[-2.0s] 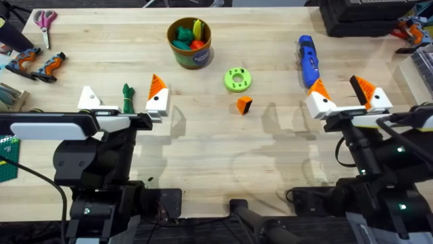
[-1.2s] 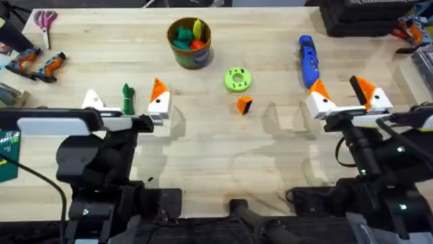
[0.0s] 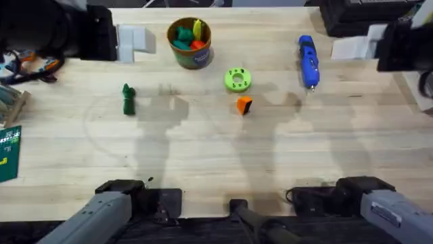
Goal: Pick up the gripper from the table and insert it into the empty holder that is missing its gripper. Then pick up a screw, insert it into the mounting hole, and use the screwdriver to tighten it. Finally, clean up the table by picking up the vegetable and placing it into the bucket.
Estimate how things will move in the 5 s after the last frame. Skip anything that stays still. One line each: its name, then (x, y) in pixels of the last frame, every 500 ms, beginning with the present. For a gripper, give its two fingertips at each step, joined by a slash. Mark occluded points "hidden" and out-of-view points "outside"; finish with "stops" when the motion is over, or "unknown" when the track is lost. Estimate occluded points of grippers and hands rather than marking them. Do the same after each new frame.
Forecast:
robot's left gripper: (96, 43)/(143, 43) (92, 42)/(139, 43) (103, 84)/(140, 81) (117, 101)/(146, 97) (134, 100)/(137, 99) (126, 89)/(152, 84) (125, 47)/(153, 33) (136, 38)/(167, 29) (160, 76)/(192, 91) (171, 86)/(200, 102) (188, 89)/(215, 118)
robot's right gripper: (338, 52)/(374, 50) (328, 52)/(368, 50) stops

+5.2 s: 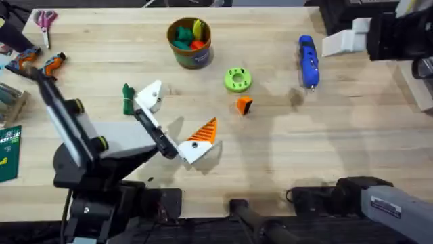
orange gripper finger: (244, 105) (244, 105) (244, 105) (244, 105) (244, 105) (244, 105) (243, 103) (242, 100) (236, 98) (224, 96) (211, 95)
robot's left gripper: (190, 87)/(217, 118) (195, 97)/(219, 125) (200, 102)/(222, 132) stops
robot's right gripper: (328, 52)/(368, 50) (328, 52)/(368, 50) (328, 52)/(368, 50) (327, 48)/(368, 46) (255, 86)/(285, 73) (241, 110)/(267, 93) (234, 115)/(257, 100) (246, 107)/(246, 107) (247, 75)/(247, 75) (238, 95)/(238, 95) (225, 98)/(225, 98)

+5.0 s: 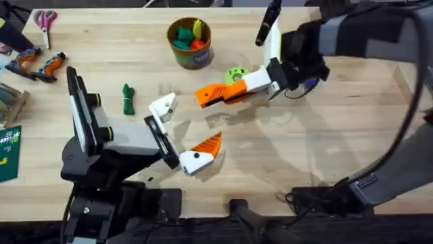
orange gripper finger: (211, 95) (201, 104) (192, 110) (190, 108) (188, 106) (186, 106) (183, 106) (183, 106) (179, 106) (176, 106) (174, 106)
robot's right gripper: (225, 98)/(225, 98) (214, 107)/(214, 107) (205, 112)/(205, 112) (205, 109)/(205, 109) (203, 108)/(203, 108) (199, 107)/(199, 107) (195, 107)/(195, 107) (194, 107)/(194, 107) (189, 105)/(189, 105) (184, 107)/(184, 107) (182, 106)/(182, 106)

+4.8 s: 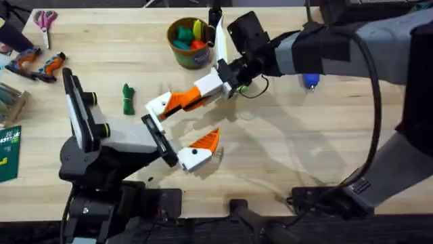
orange gripper finger: (174, 106) (174, 106) (177, 107) (180, 109) stops
robot's left gripper: (199, 102)/(221, 131) (199, 102)/(221, 131) (201, 103)/(222, 133) (206, 108)/(225, 141) stops
robot's right gripper: (182, 106)/(182, 106) (181, 106)/(182, 107) (180, 107)/(181, 109) (179, 106)/(181, 111) (187, 95)/(189, 100) (202, 90)/(212, 93) (233, 72)/(251, 64) (241, 74)/(264, 60) (236, 71)/(258, 58) (233, 76)/(253, 63) (238, 74)/(247, 68)

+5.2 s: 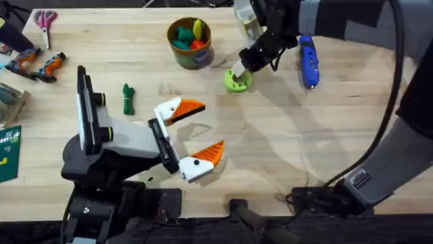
robot's right gripper: (239, 73)/(246, 69) (243, 69)/(243, 69) (243, 69)/(243, 69) (244, 69)/(244, 69) (243, 68)/(243, 68) (242, 70)/(242, 70) (242, 69)/(242, 69) (238, 59)/(238, 59) (236, 38)/(236, 38) (196, 59)/(196, 59) (174, 74)/(174, 74)

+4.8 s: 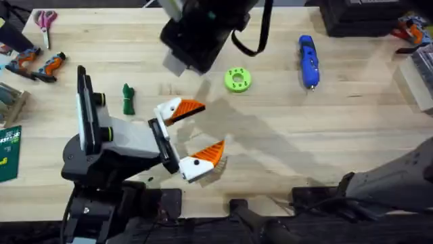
robot's right gripper: (176, 64)/(176, 64) (170, 81)/(170, 81) (157, 82)/(157, 82) (163, 91)/(163, 91) (165, 95)/(165, 95) (167, 98)/(167, 98) stops

